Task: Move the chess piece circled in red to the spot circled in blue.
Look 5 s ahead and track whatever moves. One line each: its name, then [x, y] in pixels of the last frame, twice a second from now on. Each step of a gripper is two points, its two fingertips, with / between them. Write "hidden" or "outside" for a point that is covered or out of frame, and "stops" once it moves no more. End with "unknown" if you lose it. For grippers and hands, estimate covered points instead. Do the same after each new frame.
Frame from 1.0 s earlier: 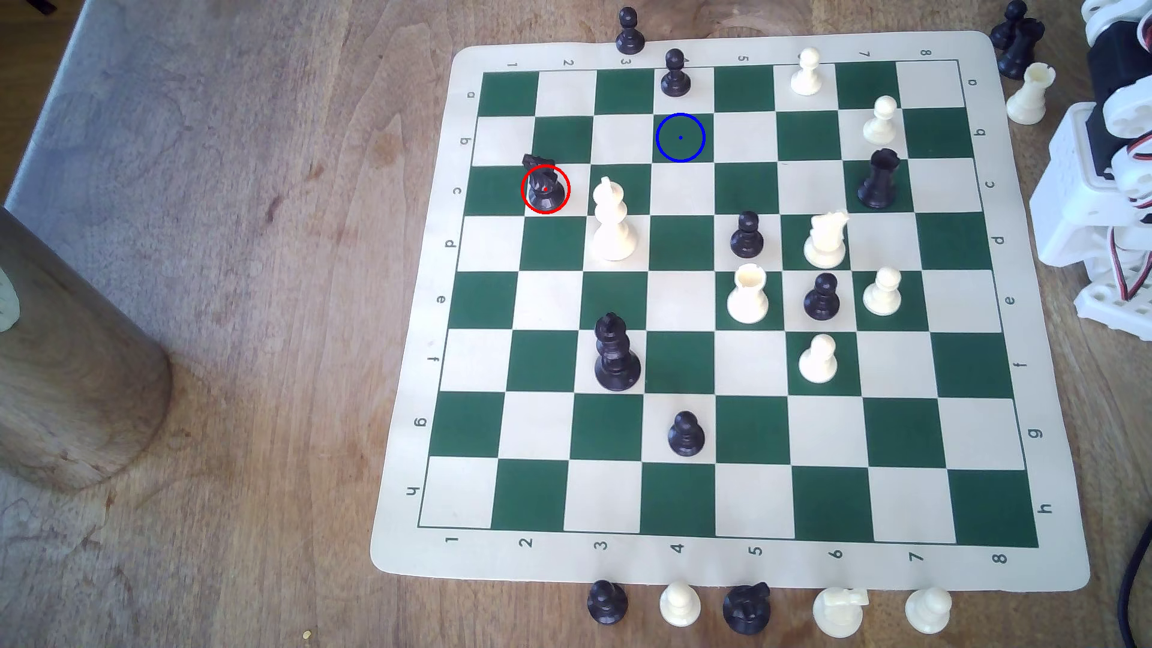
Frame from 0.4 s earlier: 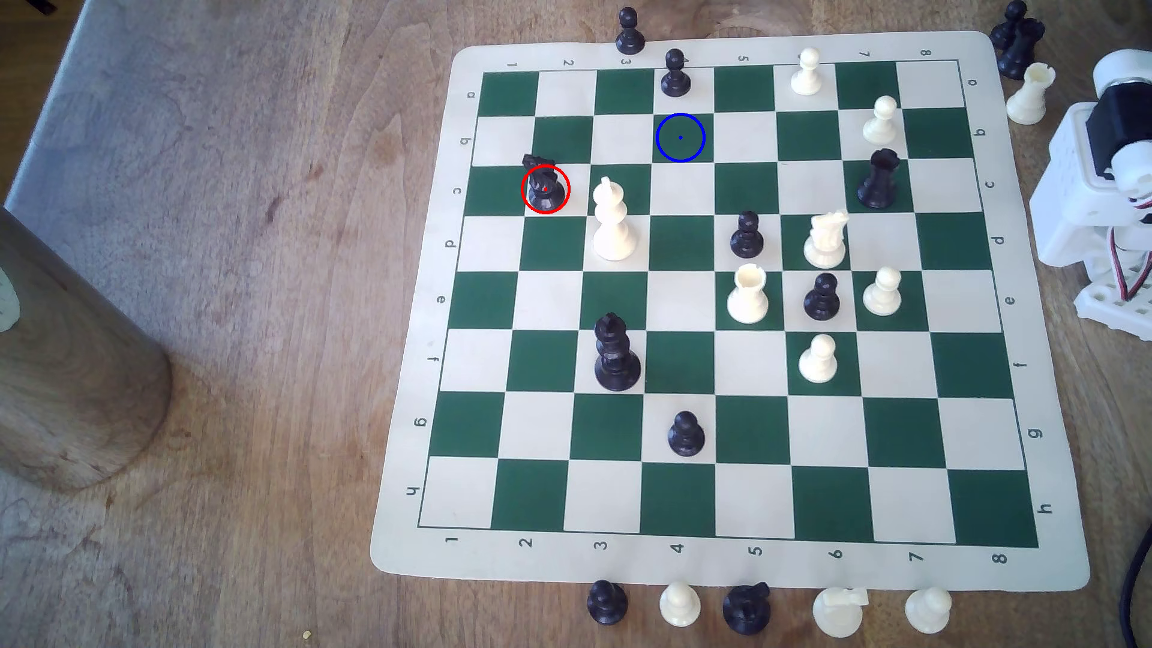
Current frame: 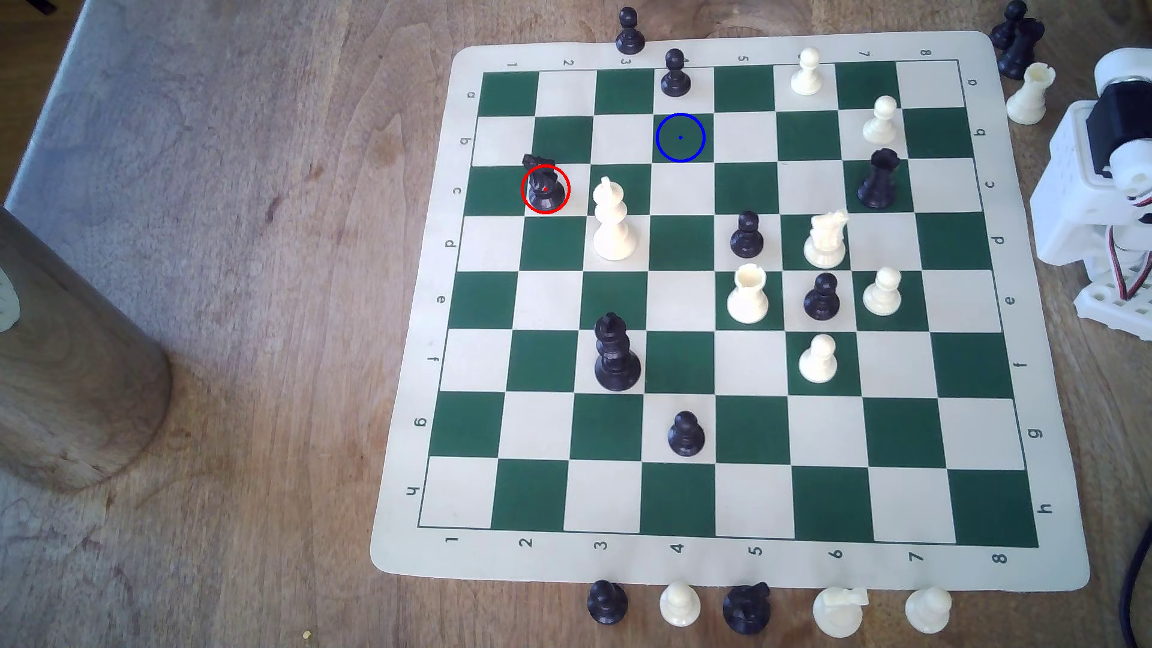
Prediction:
black chess knight: [544, 184] [544, 184] [544, 184] [544, 184] [544, 184] [548, 183] [553, 181] [559, 179] [588, 161] [653, 118] [681, 115]
gripper: outside [666, 61]/[668, 47] [558, 108]/[568, 88] [529, 134]/[540, 114] [520, 147]/[533, 124] [526, 182]/[539, 160] [518, 197]/[530, 176] [527, 200]/[529, 196] [533, 105]/[535, 102] [653, 82]/[655, 78] [655, 111]/[657, 107]

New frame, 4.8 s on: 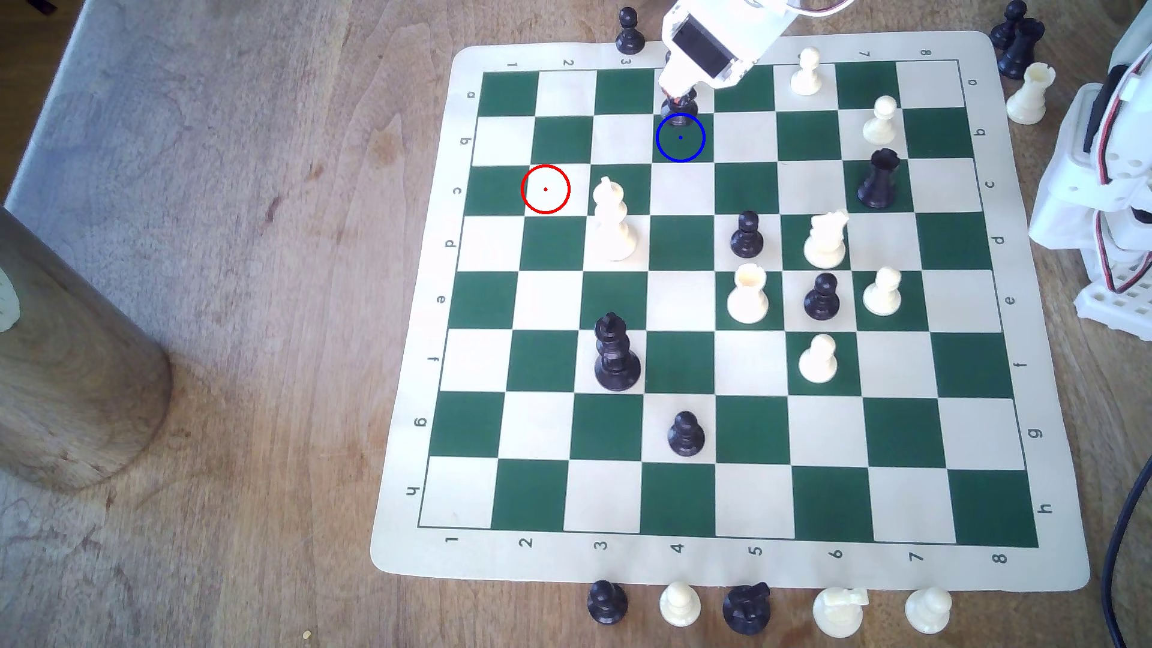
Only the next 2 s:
black chess knight: [679, 103] [684, 133] stops
gripper: [653, 100]/[655, 97] [660, 134]/[662, 130] [661, 132]/[664, 128] [655, 136]/[665, 121] [680, 139]/[701, 105]

